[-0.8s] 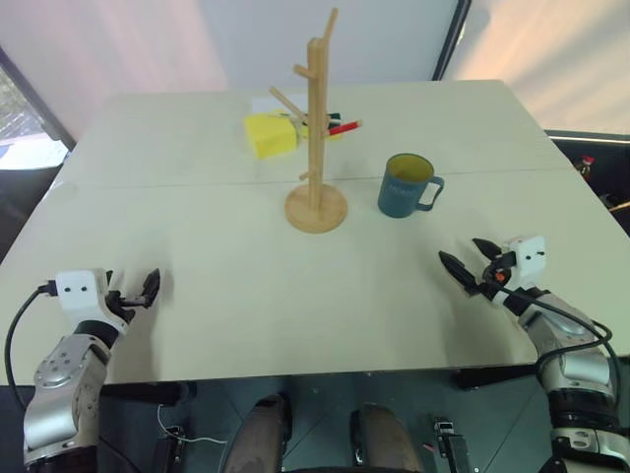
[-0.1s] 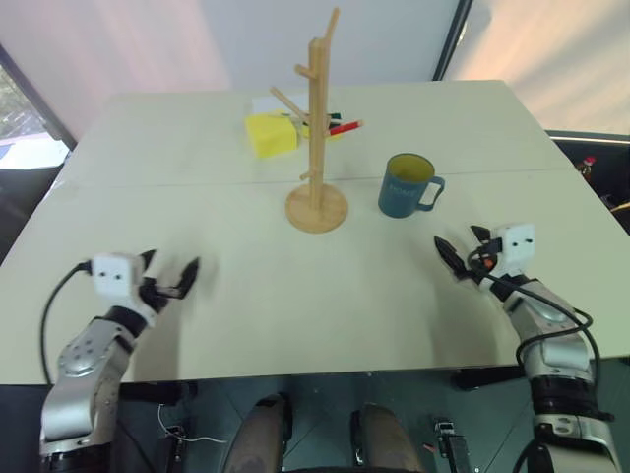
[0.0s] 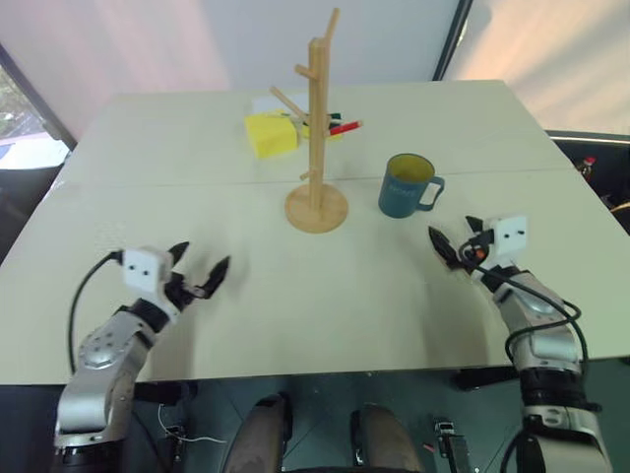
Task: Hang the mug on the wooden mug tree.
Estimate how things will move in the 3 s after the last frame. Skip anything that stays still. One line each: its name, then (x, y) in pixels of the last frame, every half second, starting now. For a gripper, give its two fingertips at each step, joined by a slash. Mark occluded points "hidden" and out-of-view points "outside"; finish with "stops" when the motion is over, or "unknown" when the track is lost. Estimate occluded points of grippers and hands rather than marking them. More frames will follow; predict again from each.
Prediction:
blue mug with yellow interior: (408, 185) (408, 185) (405, 188) (398, 194) (372, 177) (348, 159) (342, 160)
left gripper: (189, 241)/(230, 256) (261, 229)/(296, 258) (290, 222)/(321, 258) (283, 222)/(315, 259) (259, 210)/(291, 245) (237, 196)/(271, 230) (233, 193)/(269, 227)
right gripper: (428, 226)/(466, 216) (423, 209)/(461, 203) (418, 199)/(450, 194) (416, 196)/(430, 192) (396, 163)/(400, 158) (373, 134)/(375, 127) (364, 133)/(367, 126)

